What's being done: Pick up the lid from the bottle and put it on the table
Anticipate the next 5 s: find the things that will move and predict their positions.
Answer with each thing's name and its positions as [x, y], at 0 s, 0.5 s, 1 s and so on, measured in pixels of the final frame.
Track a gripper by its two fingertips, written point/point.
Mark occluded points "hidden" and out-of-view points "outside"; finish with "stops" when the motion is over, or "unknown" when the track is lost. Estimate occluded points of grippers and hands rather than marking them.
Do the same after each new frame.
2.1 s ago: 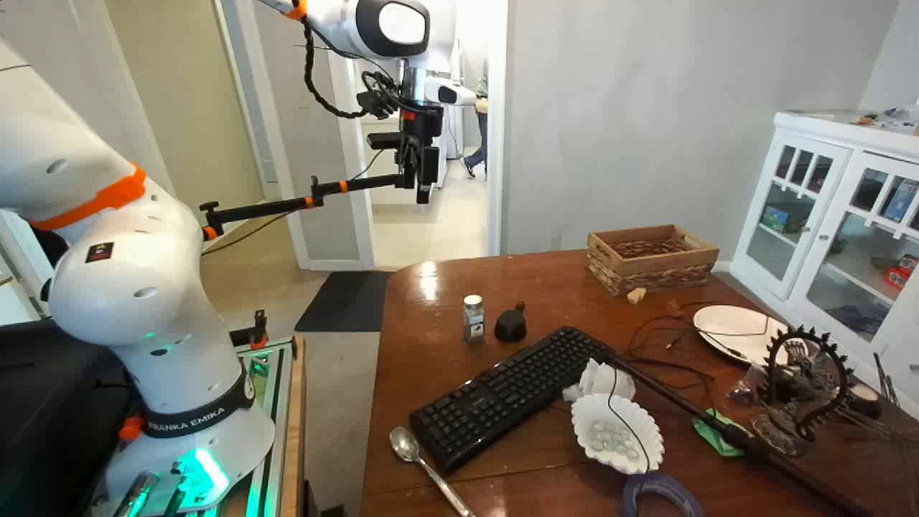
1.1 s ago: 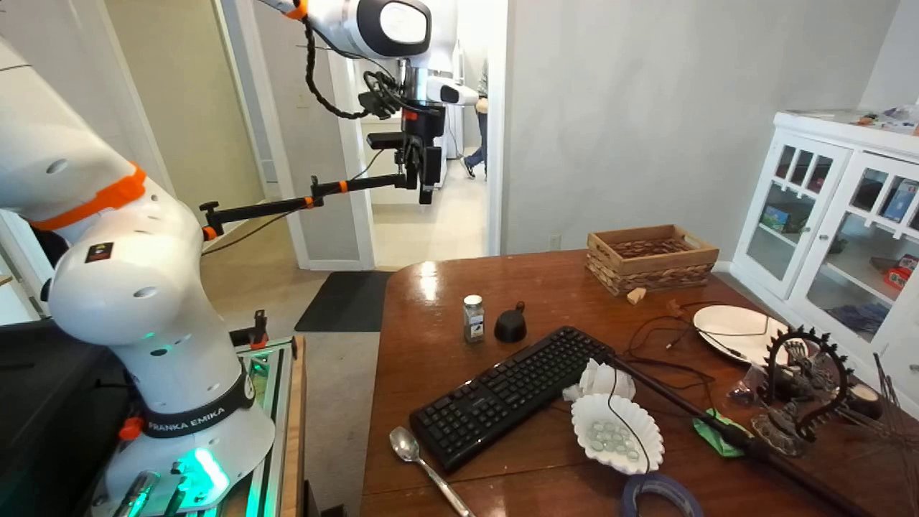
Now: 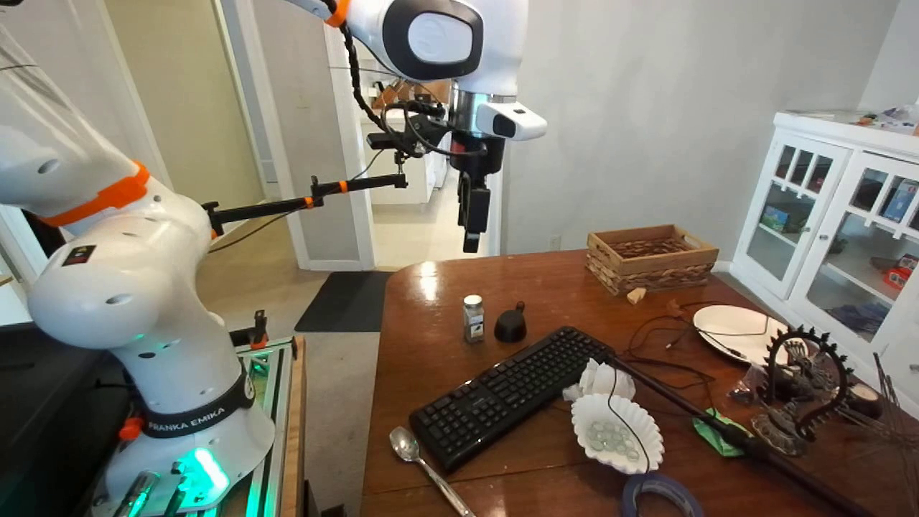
gripper: [471, 252]/[464, 228] [463, 266]/[461, 236] [463, 266]/[461, 236] [479, 266]/[475, 236] [512, 278]/[502, 250] [515, 280]/[503, 254] [520, 281]/[505, 255] [513, 282]/[494, 259] [483, 273]/[465, 253] stops

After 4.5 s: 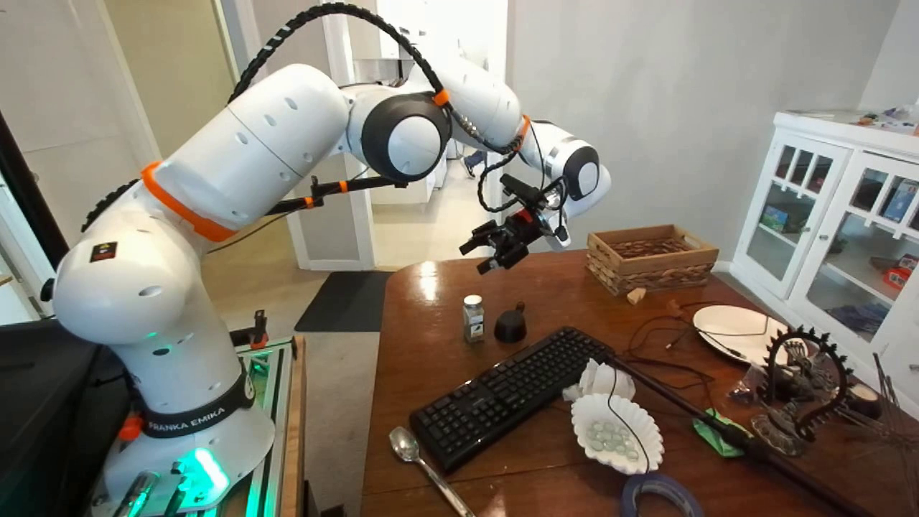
gripper: [479, 271]/[462, 254] [481, 270]/[464, 253] [480, 270]/[463, 254] [480, 280]/[461, 265] [477, 296]/[457, 281] [481, 304]/[461, 290] [480, 307]/[460, 293] [475, 308]/[459, 296] [469, 308]/[460, 301] [468, 307]/[458, 300] [465, 301]/[456, 295]

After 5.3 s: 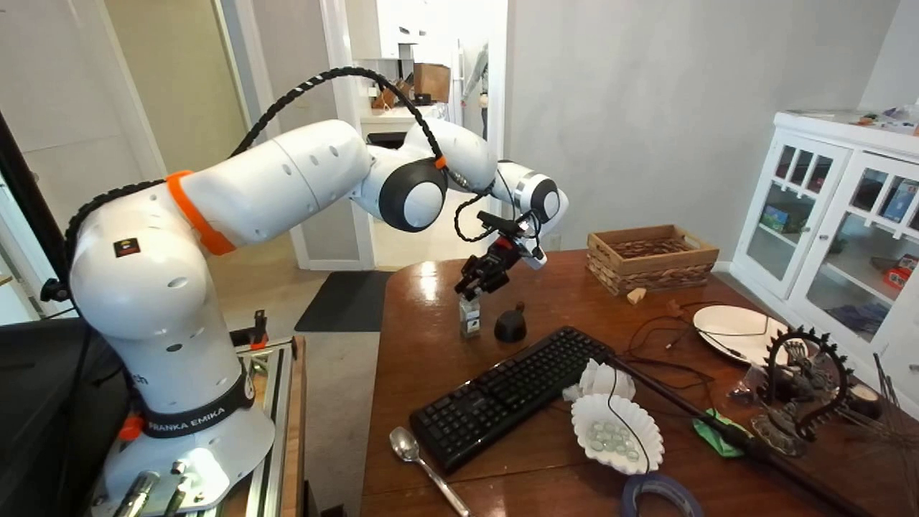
white bottle lid: [470, 293] [479, 289] [496, 293] [508, 304] [504, 313] [504, 309] [503, 305] [499, 302] stops
gripper: [467, 299]/[458, 293] [480, 296]/[470, 290] [496, 300]/[487, 292] [511, 317]/[502, 306] [505, 329]/[495, 317] [505, 322]/[494, 311] [505, 317]/[493, 306] [504, 317]/[492, 306] [496, 311]/[484, 301] stops

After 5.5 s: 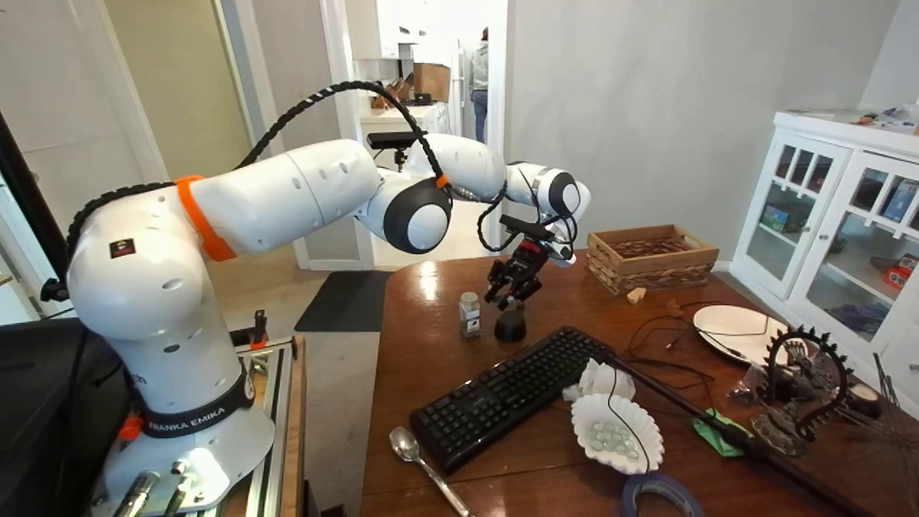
gripper: [501, 310]/[488, 303] [511, 315]/[498, 308] [512, 325]/[498, 317] [510, 330]/[495, 321] [506, 324]/[492, 317] [505, 317]/[491, 311] stops

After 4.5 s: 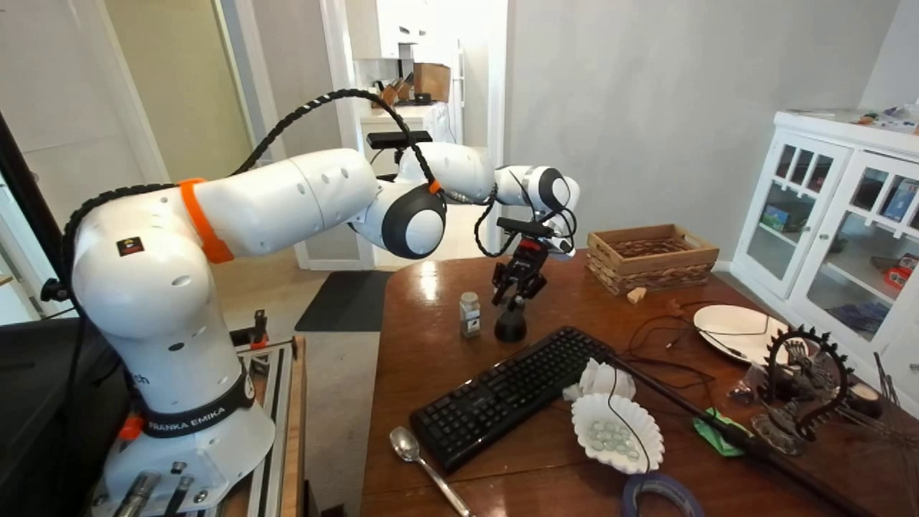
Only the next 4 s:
gripper: [510, 311]/[496, 306] [504, 316]/[491, 310] [504, 324]/[491, 318] [509, 324]/[497, 319] [509, 324]/[497, 319] [509, 324]/[497, 319] [513, 324]/[495, 316] [520, 316]/[493, 306] [531, 292]/[501, 280]

